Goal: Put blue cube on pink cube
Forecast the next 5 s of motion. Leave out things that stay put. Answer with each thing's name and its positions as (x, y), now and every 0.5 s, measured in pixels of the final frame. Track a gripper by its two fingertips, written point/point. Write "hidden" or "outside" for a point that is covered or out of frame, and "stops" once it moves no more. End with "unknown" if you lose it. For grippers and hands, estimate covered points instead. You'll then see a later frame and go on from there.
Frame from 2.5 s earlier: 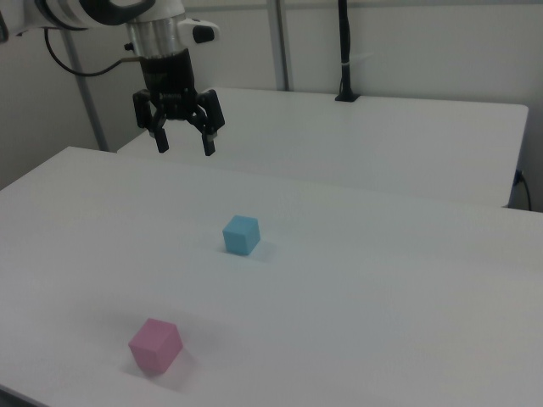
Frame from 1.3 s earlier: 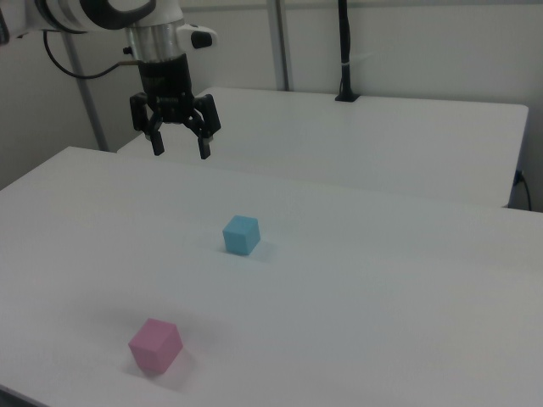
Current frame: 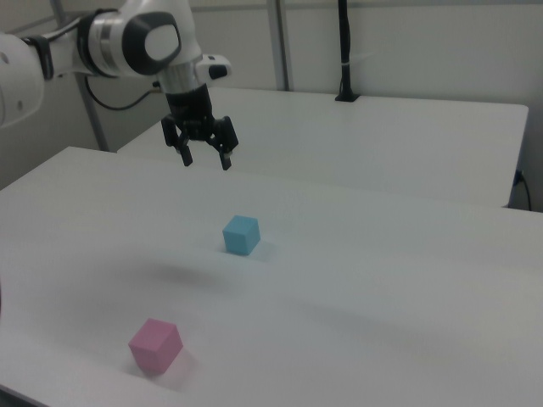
blue cube: (242, 235) (242, 235) (242, 235) (242, 235) (242, 233) (243, 226) (228, 214) (201, 197) (173, 181) (126, 224) (121, 260)
black robot gripper: (187, 164)/(227, 168) (199, 187)/(236, 191) (211, 209)/(246, 213) (221, 220)/(255, 225) (229, 228)/(261, 234) (230, 222)/(257, 228) (214, 210)/(240, 217) (185, 193)/(213, 201) (156, 176)/(186, 185) (109, 217)/(140, 229) (104, 252)/(135, 264)

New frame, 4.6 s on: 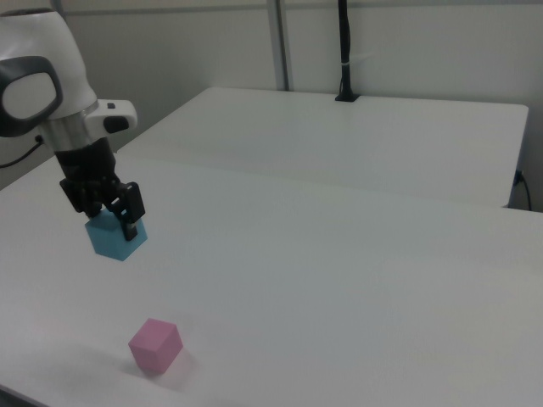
blue cube: (116, 233) (123, 267) (129, 301) (135, 313) (141, 317) (148, 321) stops
black robot gripper: (98, 226)/(130, 238) (105, 259)/(136, 271) (112, 292)/(143, 304) (119, 303)/(150, 315) (125, 307)/(157, 318) (132, 310)/(164, 321) (130, 308)/(168, 315) (112, 265)/(154, 270) (79, 183)/(124, 186) (93, 164)/(137, 167) (116, 157)/(158, 161)

